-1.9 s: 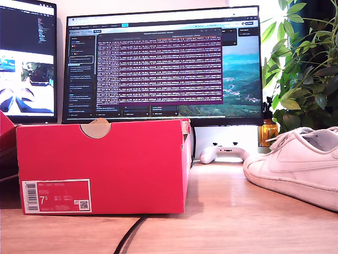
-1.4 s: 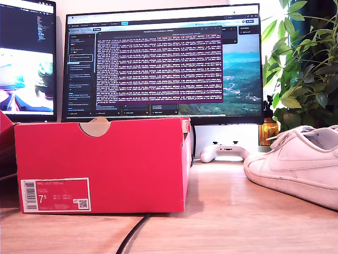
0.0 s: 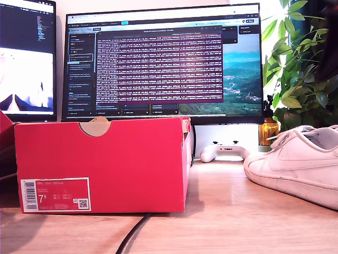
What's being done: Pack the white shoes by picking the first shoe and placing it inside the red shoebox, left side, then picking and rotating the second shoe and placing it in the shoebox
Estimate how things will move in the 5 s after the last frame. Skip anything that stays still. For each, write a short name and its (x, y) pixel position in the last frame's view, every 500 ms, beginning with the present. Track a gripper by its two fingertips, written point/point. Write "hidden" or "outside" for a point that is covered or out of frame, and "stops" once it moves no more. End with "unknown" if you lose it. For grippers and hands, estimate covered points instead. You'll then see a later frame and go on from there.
white sneaker: (302, 167) (302, 167) (298, 157) (290, 140) (270, 110) (202, 113) (129, 130) (96, 146) (96, 158) (97, 163) (97, 164)
red shoebox: (102, 166) (102, 166) (103, 166) (105, 166) (106, 166) (106, 166) (106, 166) (106, 166) (109, 166) stops
left gripper: outside (16, 161)/(13, 148) (18, 161)/(15, 150) (22, 161)/(19, 153) (24, 160)/(22, 155) (24, 160)/(22, 155) (24, 160)/(22, 155) (24, 160)/(22, 154) (27, 160)/(25, 154) stops
right gripper: (317, 81)/(324, 79) (313, 123)/(328, 124) (297, 137)/(314, 138) (274, 133)/(286, 132) (246, 112)/(255, 111) (181, 108)/(190, 109) (108, 116)/(118, 119) (78, 125)/(101, 131) (86, 134)/(107, 139) (80, 100)/(123, 104) outside

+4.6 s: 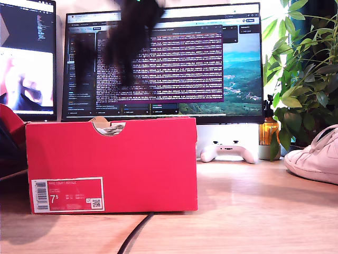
white sneaker: (329, 156) (329, 156) (329, 156) (329, 156) (329, 156) (329, 156) (329, 156) (329, 156) (328, 156) (317, 137) (293, 90)
right gripper: (78, 91)/(127, 95) outside (207, 78)/(225, 78) (223, 80)/(247, 80) (285, 68)/(301, 65) (337, 57)/(337, 45) outside outside outside outside (318, 61)/(327, 59)

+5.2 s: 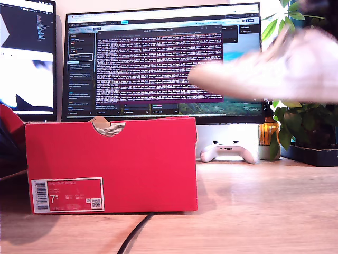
white sneaker: (283, 71) (228, 49) (174, 28) (151, 76) (160, 107) (169, 130) hidden hidden hidden hidden hidden
right gripper: (318, 61)/(327, 59) (256, 40)/(264, 40) (193, 20)/(201, 21) (169, 62)/(176, 65) (172, 95)/(179, 97) (170, 122)/(178, 124) (157, 131)/(166, 133) (154, 121)/(162, 122) (166, 81)/(171, 79) (182, 52)/(186, 49) (206, 41)/(210, 39)

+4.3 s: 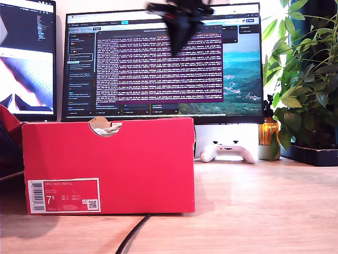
right gripper: (173, 57)/(176, 53) (197, 45)/(200, 43) (221, 34)/(224, 32) (245, 23)/(248, 22) outside outside outside outside outside outside outside

